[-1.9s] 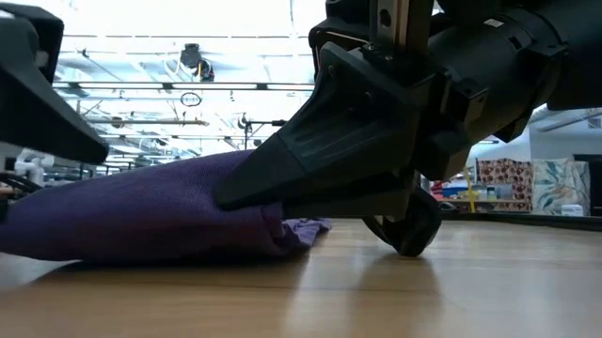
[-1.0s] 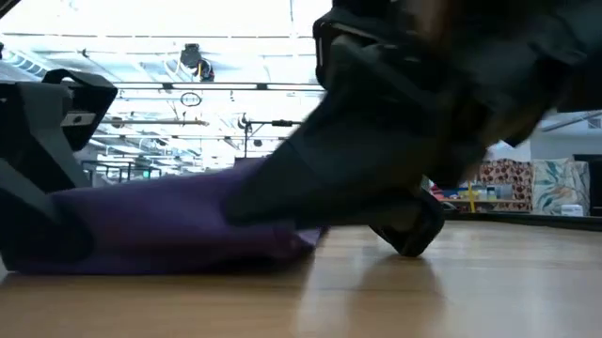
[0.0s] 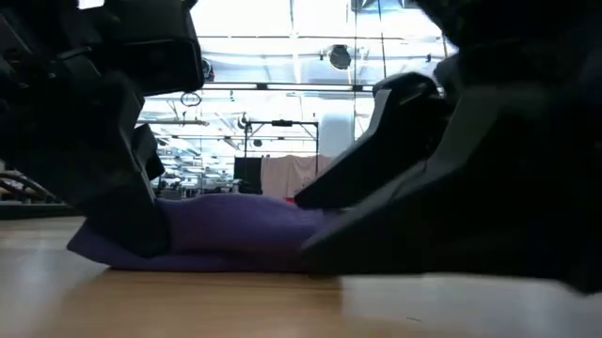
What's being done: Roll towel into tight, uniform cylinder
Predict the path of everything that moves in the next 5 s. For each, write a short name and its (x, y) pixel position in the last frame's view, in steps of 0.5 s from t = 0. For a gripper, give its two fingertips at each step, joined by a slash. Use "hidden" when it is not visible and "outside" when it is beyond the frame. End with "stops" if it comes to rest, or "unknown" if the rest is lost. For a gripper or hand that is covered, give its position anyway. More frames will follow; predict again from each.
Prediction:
purple towel: (202, 235) (211, 235) (206, 232) (200, 229) (193, 226) (213, 228) (235, 231) (265, 234) (292, 235) (299, 232) (300, 227)
robot's left gripper: (154, 257)/(153, 256) (160, 255)/(159, 254) (128, 230)/(99, 222) (134, 106)/(4, 95) (142, 198)/(64, 256) (154, 227)/(95, 279) (130, 271)/(124, 276) (193, 270)/(188, 270) (232, 258)/(230, 256) (247, 254)/(244, 251) (244, 167)/(218, 160)
robot's right gripper: (307, 255)/(300, 206) (281, 286)/(286, 259) (303, 307)/(305, 306) (281, 304)/(283, 305) (274, 298)/(277, 301) (271, 294)/(275, 298) (320, 235)/(324, 260) (384, 163)/(367, 154) (351, 222)/(349, 191) (340, 273)/(349, 258) (350, 266)/(353, 265)

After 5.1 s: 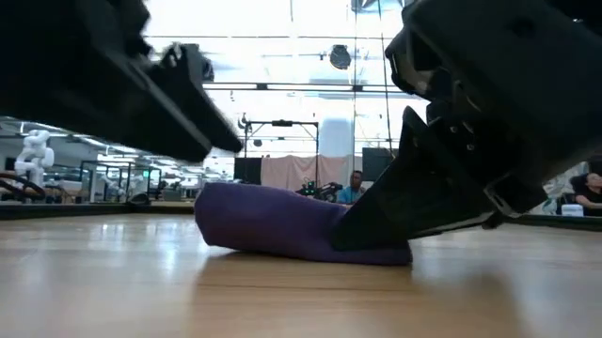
purple towel: (299, 226) (304, 229) (303, 230) (306, 236) (318, 240) (318, 237) (318, 233) (318, 229) (316, 229) (313, 228) (309, 228)
robot's left gripper: (240, 149)/(204, 154) (243, 185)/(211, 237) (236, 202)/(197, 254) (255, 237)/(219, 283) (255, 276)/(240, 292) (265, 279)/(260, 280) (270, 253)/(270, 254) (266, 257)/(264, 256) (270, 255)/(269, 255) (217, 211)/(193, 214) (250, 189)/(221, 227)
robot's right gripper: (351, 267)/(353, 267) (350, 270)/(353, 272) (346, 268)/(350, 270) (345, 266)/(349, 268) (357, 261)/(358, 256) (455, 150)/(417, 144) (336, 225)/(347, 195) (337, 242)/(348, 208) (340, 263)/(354, 244) (350, 259)/(353, 258) (343, 265)/(348, 267)

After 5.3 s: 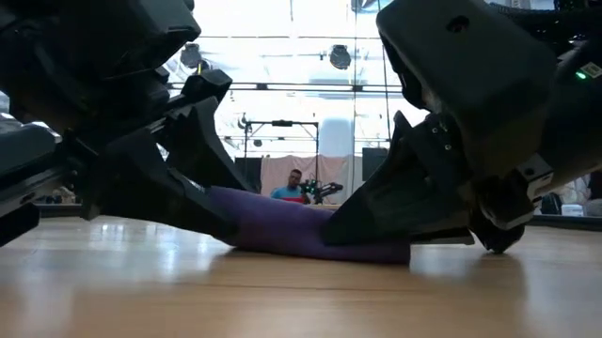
purple towel: (307, 228) (314, 230) (317, 227) (316, 226) (310, 225) (303, 221) (302, 225) (318, 229) (330, 229) (334, 223) (328, 223)
robot's left gripper: (252, 203)/(232, 229) (241, 223)/(238, 224) (252, 221)/(251, 219) (248, 222)/(247, 219) (227, 238)/(206, 231) (220, 173)/(182, 186) (217, 191)/(158, 224) (246, 219)/(202, 261) (243, 251)/(239, 254) (228, 257)/(225, 258) (218, 255)/(215, 256)
robot's right gripper: (340, 264)/(345, 265) (376, 206)/(370, 197) (368, 199)/(369, 176) (340, 250)/(352, 245) (345, 283)/(349, 285) (338, 266)/(342, 270) (334, 268)/(338, 272) (332, 266)/(336, 270) (332, 197)/(352, 226) (426, 67)/(408, 103) outside

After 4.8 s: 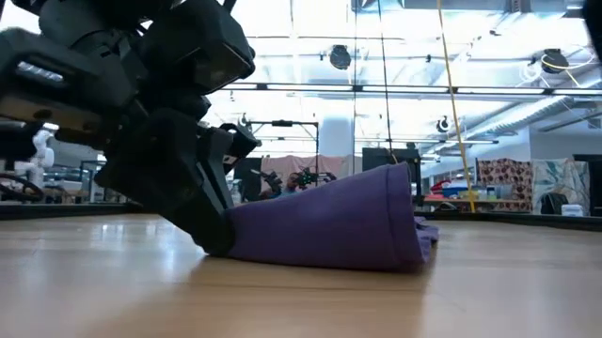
purple towel: (329, 223) (326, 223) (323, 225) (315, 235) (317, 235) (325, 234) (332, 234) (337, 237) (340, 237) (230, 227) (214, 224)
robot's left gripper: (219, 254)/(217, 255) (220, 255)/(218, 255) (218, 256)/(216, 255) (219, 256)/(216, 255) (232, 229)/(227, 228) (233, 170)/(182, 175) (264, 149)/(207, 193) (272, 190)/(230, 223) (251, 234)/(248, 237) (147, 233)/(145, 234) (165, 215)/(164, 215)
robot's right gripper: outside outside/(592, 155) (397, 145)/(364, 137) (346, 237)/(336, 216) (357, 267)/(359, 255) (363, 270)/(367, 270) (356, 261)/(362, 264) (356, 260)/(361, 263) (350, 253)/(355, 255) (324, 190)/(331, 184) (270, 187)/(285, 184)

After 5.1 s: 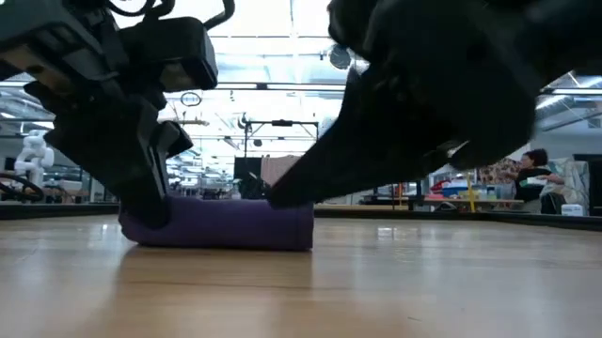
purple towel: (216, 223) (209, 225) (209, 225) (213, 224) (223, 225) (226, 225) (218, 222) (225, 219) (225, 220) (229, 221) (238, 220)
robot's left gripper: (162, 222)/(160, 222) (153, 232)/(151, 232) (160, 231)/(157, 231) (153, 176)/(125, 173) (175, 180)/(132, 210) (173, 241)/(170, 242) (151, 234)/(149, 233) (171, 219)/(170, 217) (175, 217)/(174, 216) (192, 221)/(188, 215) (194, 172)/(183, 155)
robot's right gripper: (268, 199)/(282, 196) (259, 205)/(266, 192) (267, 237)/(269, 233) (279, 256)/(281, 258) (277, 256)/(279, 258) (278, 251)/(281, 257) (340, 136)/(326, 144) (293, 192)/(292, 171) (275, 220)/(277, 202) (288, 246)/(292, 239) (306, 272)/(309, 267)

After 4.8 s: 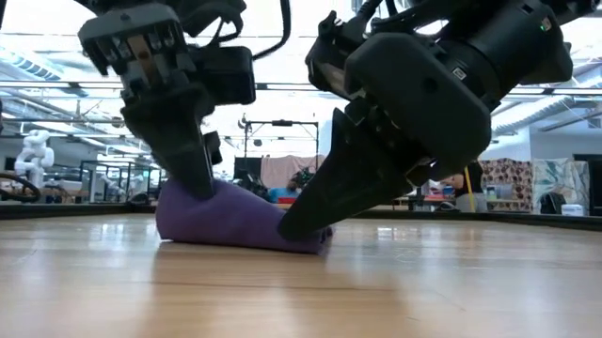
robot's left gripper: (208, 205)/(203, 195) (212, 136)/(186, 116) (214, 156)/(165, 188) (212, 215)/(181, 240) (192, 242)/(187, 245) (179, 252)/(175, 251) (186, 243)/(183, 242) (210, 243)/(187, 230) (199, 161)/(178, 153) (184, 167)/(140, 181) (192, 209)/(158, 231)
robot's right gripper: (302, 268)/(307, 260) (305, 277)/(306, 276) (299, 280)/(301, 281) (294, 277)/(297, 279) (288, 250)/(293, 256) (334, 205)/(324, 188) (295, 232)/(292, 202) (299, 259)/(300, 245) (292, 269)/(297, 269) (289, 272)/(296, 280) (281, 261)/(287, 272)

